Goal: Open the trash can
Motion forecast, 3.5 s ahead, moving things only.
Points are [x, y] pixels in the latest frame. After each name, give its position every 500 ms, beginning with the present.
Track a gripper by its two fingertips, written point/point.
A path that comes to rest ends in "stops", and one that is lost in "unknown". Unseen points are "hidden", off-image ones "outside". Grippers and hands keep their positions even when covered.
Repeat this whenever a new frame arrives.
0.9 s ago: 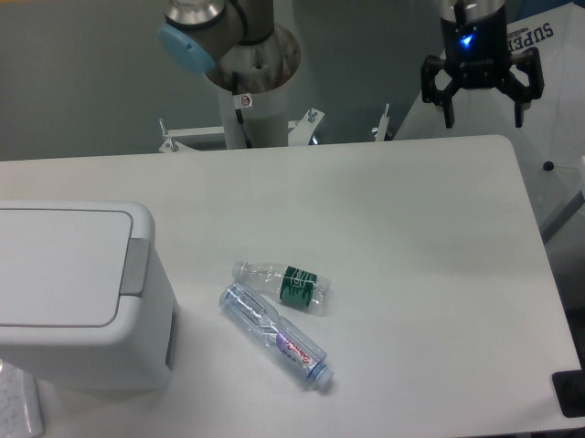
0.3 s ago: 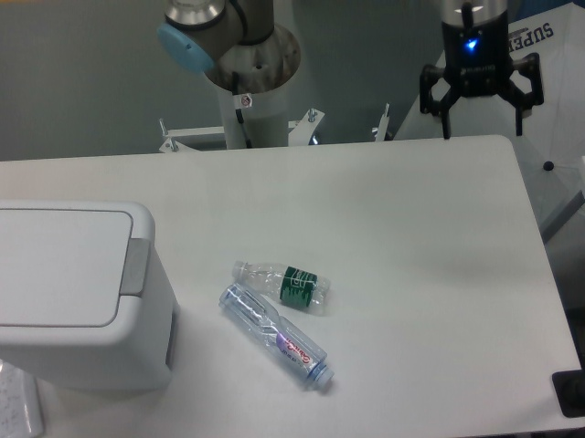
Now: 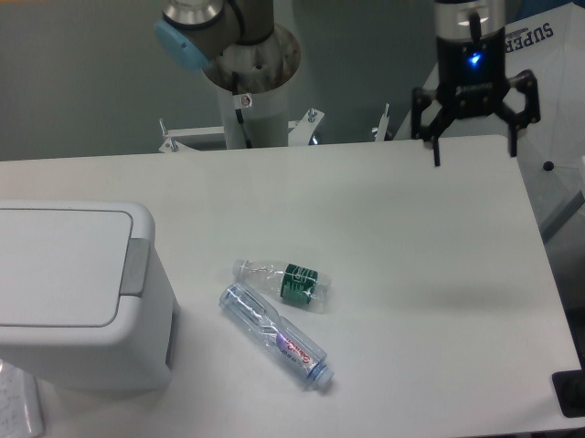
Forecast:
gripper: [514, 155]/[443, 166] [416, 209]/[349, 222] [331, 246]/[266, 260] [270, 266]/[200, 275] [225, 273]/[153, 276] [219, 272]/[148, 276] stops

